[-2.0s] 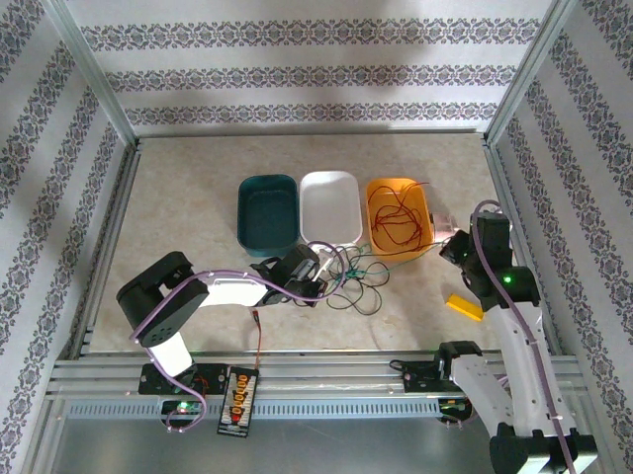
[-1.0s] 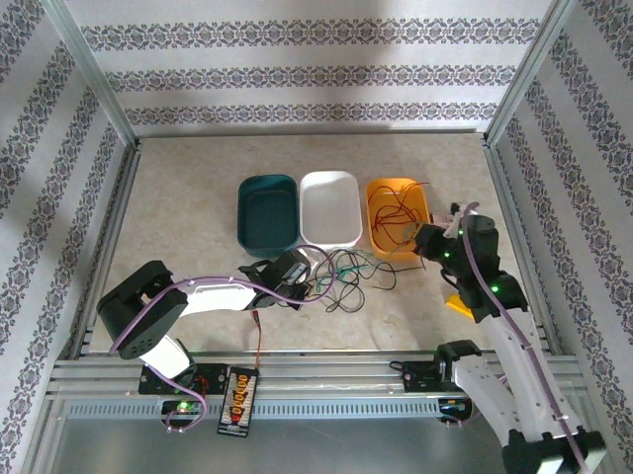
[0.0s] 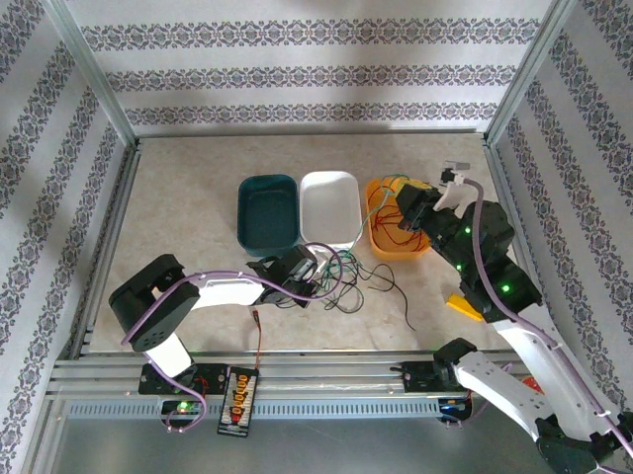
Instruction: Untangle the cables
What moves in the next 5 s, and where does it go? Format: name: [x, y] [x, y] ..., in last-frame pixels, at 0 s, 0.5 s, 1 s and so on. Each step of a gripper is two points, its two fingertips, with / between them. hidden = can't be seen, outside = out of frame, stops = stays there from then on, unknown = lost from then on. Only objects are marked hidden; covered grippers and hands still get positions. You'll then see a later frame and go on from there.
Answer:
green cable: [374, 207] [408, 167] [374, 188] [356, 203] [341, 216] [341, 218] [338, 213] stops
robot's left gripper: [311, 287]/[312, 287] [312, 287]/[312, 287] [309, 271]/[322, 280] [270, 239]/[292, 244] [234, 248]/[258, 247] [234, 249]/[258, 248] [241, 252]/[263, 253] [278, 263]/[298, 270] [307, 288]/[318, 296] [306, 290]/[306, 290] [306, 267]/[306, 267]
robot's right gripper: [400, 181]/[400, 181] [448, 159]/[448, 159] [401, 165]/[401, 165] [372, 179]/[372, 179] [350, 188]/[350, 188] [337, 198]/[337, 198] [323, 202]/[335, 200] [337, 199]/[354, 197] [348, 250]/[365, 247] [339, 258]/[354, 254] [329, 273]/[341, 268]

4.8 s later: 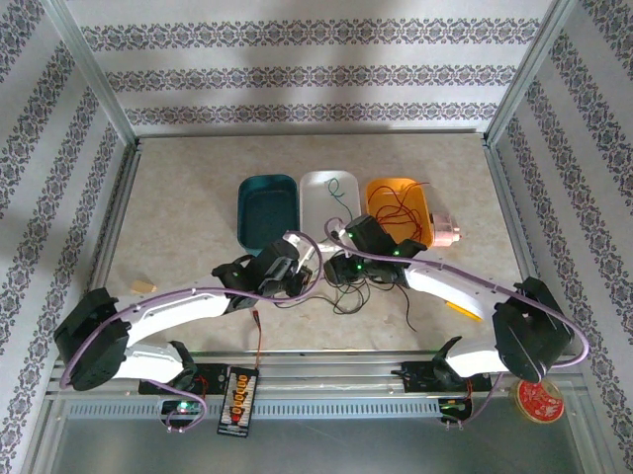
green cable: [332, 271] [326, 265] [325, 262] [321, 259] [309, 252] [313, 259] [316, 266] [311, 265] [297, 241] [294, 208] [326, 207]
green cable: [342, 276] [342, 272] [346, 267] [348, 265] [348, 273] [348, 278] [348, 283] [353, 287] [357, 290] [361, 290] [362, 290]
robot's left gripper: [308, 272]/[308, 272] [297, 257]/[297, 257] [281, 247]/[281, 247] [280, 250]/[280, 250] [260, 244]/[260, 244] [273, 237]/[273, 237] [279, 249]/[279, 249] [268, 243]/[268, 243] [236, 224]/[237, 224] [250, 208]/[250, 208] [286, 188]/[286, 188]
robot's right gripper: [329, 271]/[343, 265] [337, 271]/[340, 270] [340, 253]/[341, 253] [362, 249]/[364, 250] [399, 249]/[408, 255] [363, 252]/[374, 254] [339, 265]/[351, 264] [351, 284]/[353, 283] [358, 285]/[358, 285] [357, 282]/[363, 281] [395, 235]/[411, 238]

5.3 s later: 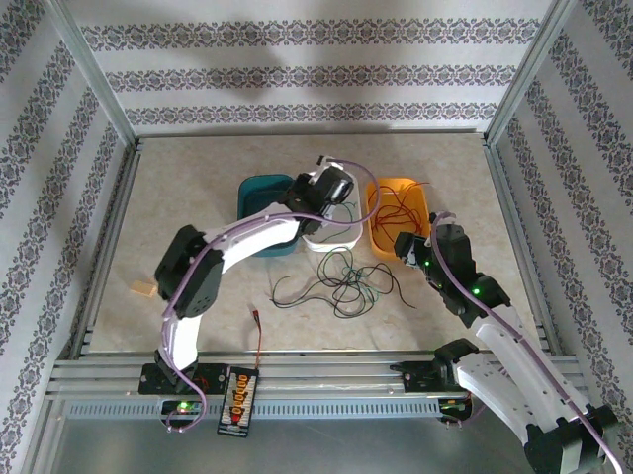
robot's left gripper: [305, 180]/[305, 180] [317, 190]/[317, 190] [312, 206]/[316, 209] [304, 184]/[324, 197] [301, 193]/[324, 202] [299, 190]/[310, 191] [306, 195]/[310, 196] [313, 206]/[317, 207] [316, 207]/[333, 214] [328, 254]/[343, 266] [338, 258]/[350, 268]
robot's right gripper: [401, 237]/[416, 241] [397, 241]/[412, 244] [397, 242]/[412, 246] [392, 244]/[407, 247] [368, 263]/[383, 262] [372, 260]/[387, 259] [372, 260]/[387, 259] [372, 260]/[388, 259] [370, 267]/[386, 266] [366, 291]/[381, 290] [371, 290]/[371, 290]

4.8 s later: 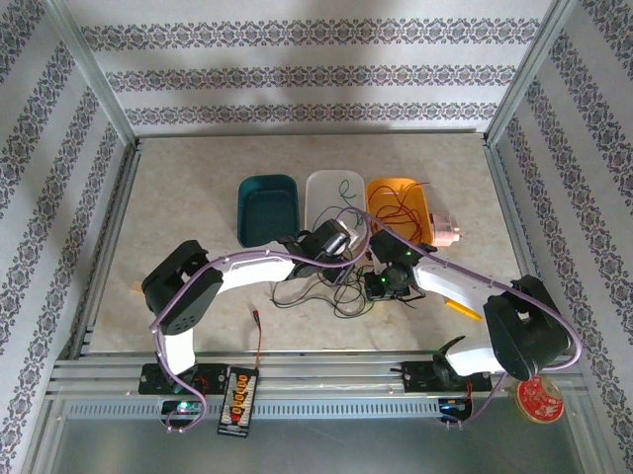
green cable: [362, 290] [369, 269] [380, 243] [383, 232] [378, 231] [376, 229] [379, 224] [388, 225] [382, 220] [373, 218] [369, 214]
black cable: [337, 274] [342, 270] [350, 259] [354, 251] [352, 250] [351, 249] [353, 248] [354, 248] [353, 247] [348, 246] [339, 244]
black cable: [342, 293] [340, 292] [334, 290] [329, 289] [324, 290] stops
robot's left gripper: [332, 256]/[346, 267] [343, 266]/[348, 270] [341, 270]/[342, 270] [328, 278]/[331, 280] [343, 251]/[359, 271] [369, 258]/[372, 262] [329, 243]/[330, 243] [327, 283]/[327, 283] [303, 270]/[322, 285] [340, 238]/[357, 251] [358, 228]/[359, 229]
robot's right gripper: [371, 295]/[374, 295] [372, 277]/[372, 277] [390, 243]/[390, 243] [395, 236]/[395, 236] [387, 242]/[387, 242] [384, 241]/[384, 241] [395, 236]/[395, 236] [398, 231]/[398, 231] [390, 228]/[390, 228] [375, 229]/[375, 229] [372, 231]/[372, 231]

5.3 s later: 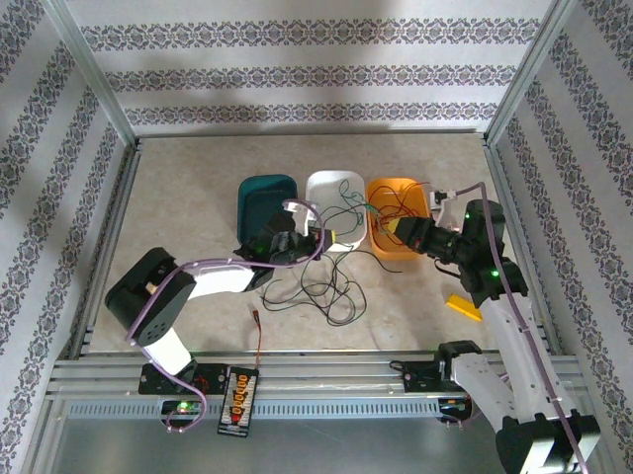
green cable: [371, 210] [409, 202] [381, 203] [350, 203] stops
black cable: [331, 242] [315, 256] [312, 250] [310, 243] [325, 217] [305, 174] [286, 169] [267, 184] [265, 202] [275, 203] [277, 202]
robot's left gripper: [333, 232]/[333, 232] [300, 245]/[300, 245] [289, 244]/[289, 244] [292, 237]/[292, 237] [317, 196]/[317, 196] [293, 151]/[293, 151] [277, 154]/[277, 154] [255, 158]/[256, 158] [257, 195]/[259, 194] [245, 197]/[261, 192] [251, 206]/[269, 203]
robot's right gripper: [390, 225]/[390, 225] [415, 214]/[415, 214] [361, 206]/[361, 206] [353, 201]/[363, 205] [371, 218]/[382, 220] [379, 219]/[390, 221] [382, 222]/[394, 225] [382, 225]/[394, 227] [382, 225]/[393, 228] [358, 249]/[370, 248] [353, 260]/[365, 259]

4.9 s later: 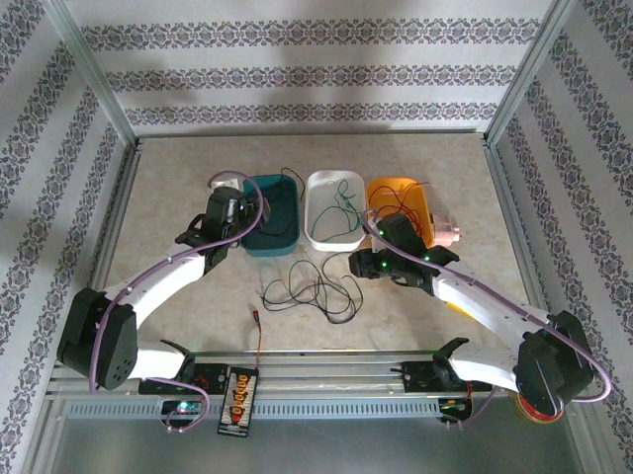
robot's left gripper: [244, 208]/[261, 204] [274, 185]/[290, 182] [277, 186]/[286, 185] [281, 190]/[281, 190] [281, 156]/[281, 156] [270, 188]/[270, 188] [259, 209]/[274, 209] [271, 196]/[290, 198] [297, 233]/[316, 239] [297, 232]/[315, 238] [306, 237]/[323, 243]
robot's right gripper: [352, 263]/[364, 261] [355, 257]/[367, 255] [362, 256]/[374, 254] [363, 256]/[376, 255] [363, 257]/[375, 255] [363, 257]/[376, 255] [363, 257]/[375, 255] [345, 280]/[356, 276] [340, 279]/[353, 273] [350, 271]/[350, 271] [360, 233]/[360, 233]

